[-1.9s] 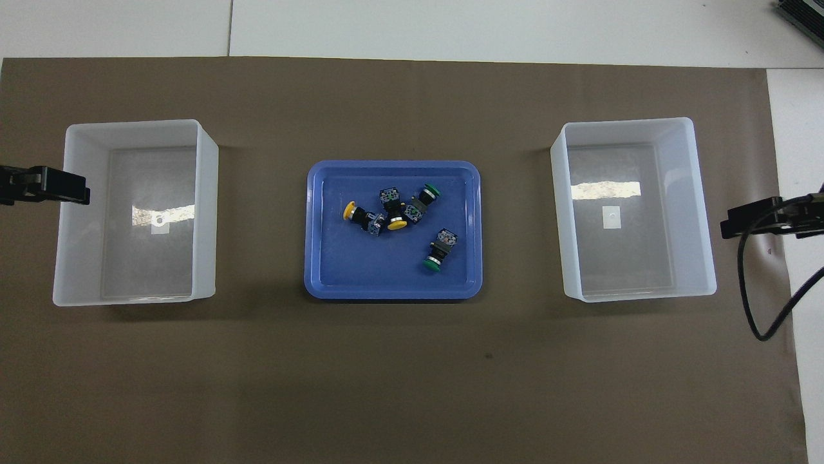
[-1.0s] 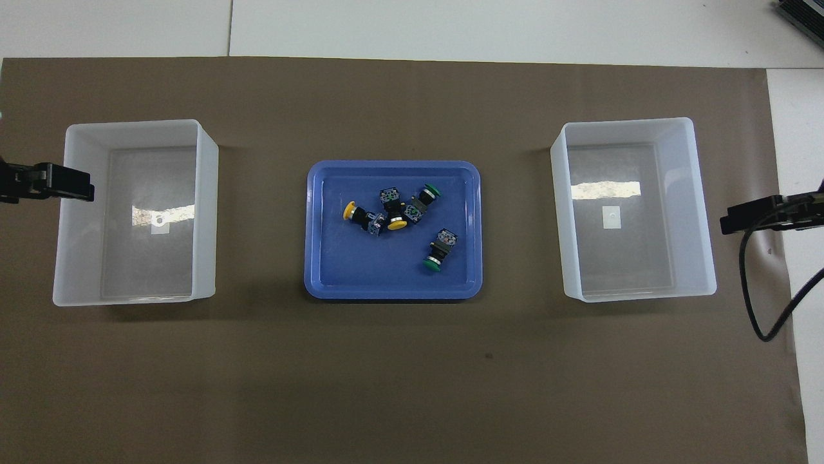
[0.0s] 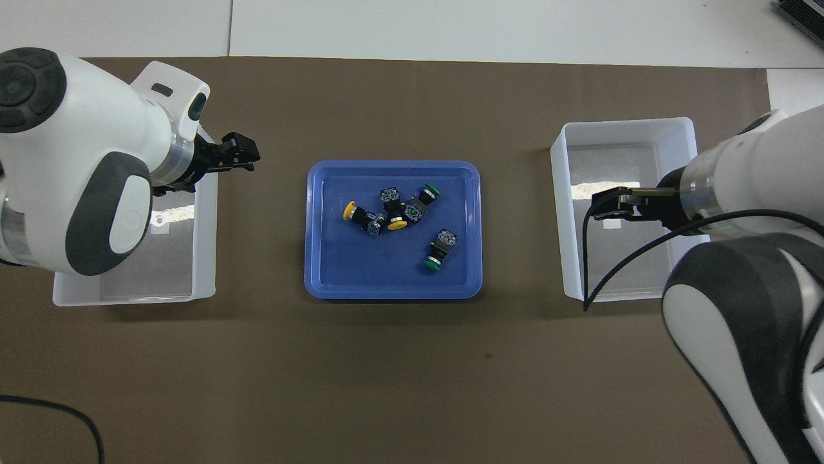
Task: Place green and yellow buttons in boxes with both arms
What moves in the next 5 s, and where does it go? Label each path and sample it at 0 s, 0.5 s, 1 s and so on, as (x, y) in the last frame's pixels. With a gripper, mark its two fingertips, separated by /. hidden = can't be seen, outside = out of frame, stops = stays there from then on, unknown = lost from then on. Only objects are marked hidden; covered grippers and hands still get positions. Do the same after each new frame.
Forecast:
yellow push button: (364, 218) (364, 218) (364, 218) hidden hidden (282, 178) (216, 164) (140, 166) (143, 185) (163, 185) (157, 169)
green push button: (440, 250) (440, 250) (440, 250) (440, 250) (440, 250) (439, 250) (438, 250) (439, 245) (497, 211) (600, 185) (620, 191)
robot's left gripper: (249, 162)/(195, 183) (324, 164)/(284, 196) (363, 185)/(330, 218) (383, 206)/(362, 228) (373, 214)/(363, 225) (323, 186)/(310, 197) (227, 167)/(209, 173) (147, 173)/(128, 173) (148, 195)/(130, 192) (172, 193)/(156, 190) (162, 170)/(135, 167)
robot's right gripper: (657, 217)/(595, 212) (553, 213)/(501, 203) (505, 227)/(458, 215) (482, 245)/(438, 232) (478, 252)/(436, 235) (458, 260)/(418, 241) (457, 258)/(422, 241) (448, 252)/(429, 243) (496, 216)/(475, 205) (606, 186)/(584, 182) (623, 191)/(602, 190)

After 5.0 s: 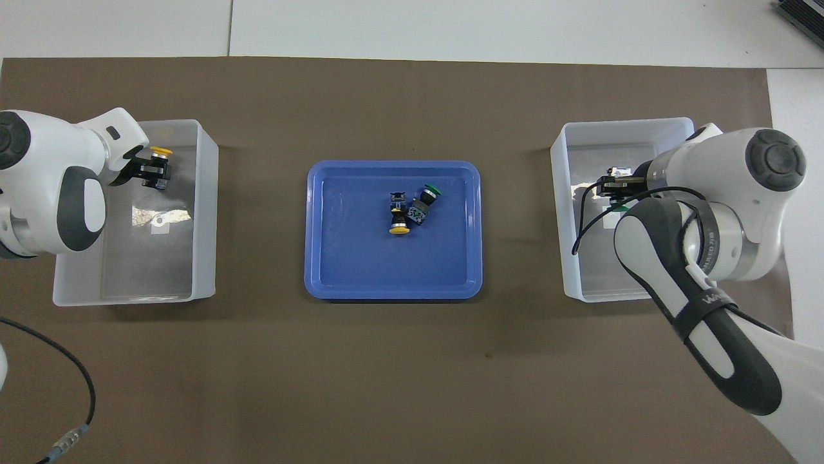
yellow push button: (399, 214) (399, 214) (399, 214) (399, 214) (399, 214) (395, 211) (383, 200) (279, 167) (162, 154) (128, 158) (122, 168)
robot's left gripper: (162, 171)/(137, 168) (152, 152)/(97, 145) (290, 168)/(239, 159) (392, 202)/(346, 197) (407, 202)/(365, 198) (411, 204)/(379, 200) (388, 186)/(371, 185) (289, 150)/(268, 149) (168, 137)/(146, 135) (113, 140)/(91, 141) (128, 154)/(108, 155)
robot's right gripper: (623, 191)/(603, 190) (639, 191)/(619, 192) (635, 195)/(615, 195) (644, 192)/(604, 193) (653, 188)/(606, 192) (620, 192)/(569, 192) (616, 193)/(565, 192) (554, 195)/(504, 188) (464, 218)/(418, 212) (441, 214)/(398, 209) (428, 211)/(404, 208)

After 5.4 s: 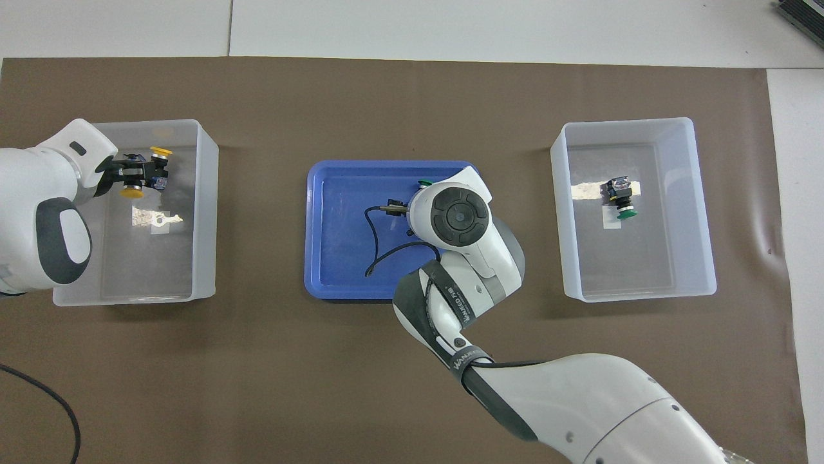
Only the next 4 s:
green push button: (424, 200) (511, 155) (612, 183) (615, 217) (606, 222) stops
robot's left gripper: (140, 165)/(121, 165) (149, 167)/(113, 167) (160, 174)/(108, 172) (140, 208)/(79, 201) (66, 184)/outside (75, 209)/(6, 206) (76, 207)/(6, 207) stops
robot's right gripper: (429, 211)/(409, 208) (522, 169)/(499, 165) (623, 195)/(601, 197) (625, 228)/(605, 230) (629, 226)/(596, 230) (681, 188)/(628, 187) (786, 203)/(717, 199) (813, 230)/(740, 227) (806, 228)/(734, 229)

